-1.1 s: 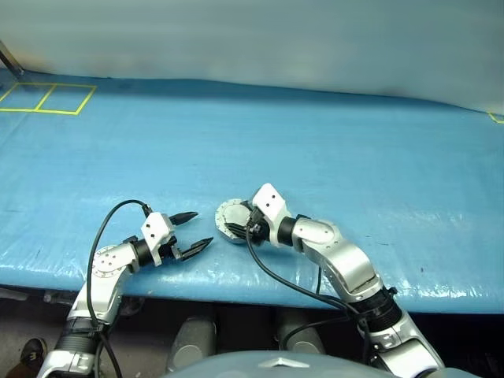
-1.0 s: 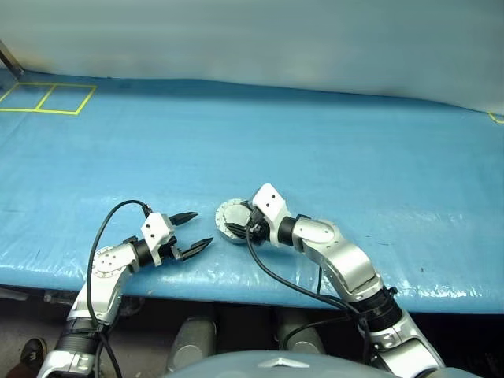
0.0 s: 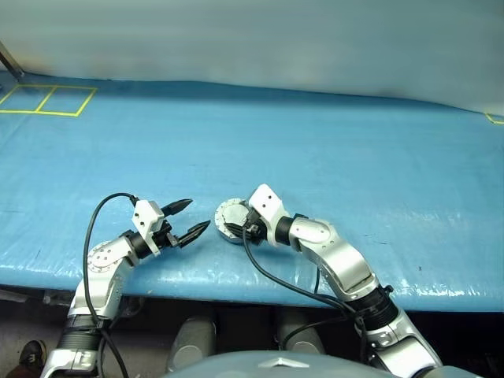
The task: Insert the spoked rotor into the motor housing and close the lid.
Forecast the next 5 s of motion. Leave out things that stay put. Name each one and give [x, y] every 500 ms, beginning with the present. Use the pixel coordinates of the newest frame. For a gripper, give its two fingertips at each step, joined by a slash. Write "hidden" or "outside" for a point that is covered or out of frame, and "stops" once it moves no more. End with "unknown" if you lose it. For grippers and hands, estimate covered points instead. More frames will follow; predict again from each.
round silver motor housing with lid: [235, 220] [235, 220] [236, 220] [239, 220] [241, 220] [241, 220] [239, 220] [234, 220] [235, 218] [244, 198] [248, 164]
left gripper: [193, 200]/[211, 220] [197, 198]/[213, 217] [216, 208]/[220, 213] [222, 211]/[224, 214] [224, 212]/[226, 215] [224, 212]/[226, 215] [221, 212]/[223, 214] [218, 210]/[219, 213] [213, 203]/[215, 206] [207, 190]/[208, 193] [205, 180]/[204, 184]
right gripper: [224, 224]/[239, 202] [224, 224]/[239, 202] [224, 224]/[239, 202] [226, 223]/[246, 200] [233, 218]/[256, 199] [250, 209]/[268, 208] [251, 217]/[253, 222] [250, 217]/[253, 222] [252, 212]/[254, 218] [261, 193]/[263, 199] [266, 167]/[266, 173]

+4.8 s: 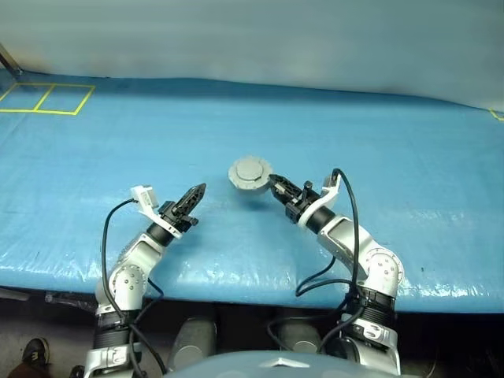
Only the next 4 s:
round silver motor housing with lid: [250, 175] [244, 154] [234, 160] [219, 166] [193, 168] [168, 169] [152, 171] [147, 174] [143, 177]
left gripper: [206, 183]/[205, 187] [206, 174]/[206, 181] [215, 166]/[217, 183] [224, 153]/[222, 178] [200, 154]/[200, 175] [177, 155]/[178, 173] [166, 156]/[171, 172] [182, 163]/[197, 180] [198, 170]/[223, 188]
right gripper: [269, 175]/[269, 181] [263, 159]/[263, 166] [255, 162]/[255, 169] [246, 169]/[246, 175] [247, 171]/[247, 177] [248, 172]/[249, 178] [248, 176]/[251, 181] [261, 183]/[269, 182] [275, 189]/[288, 183]

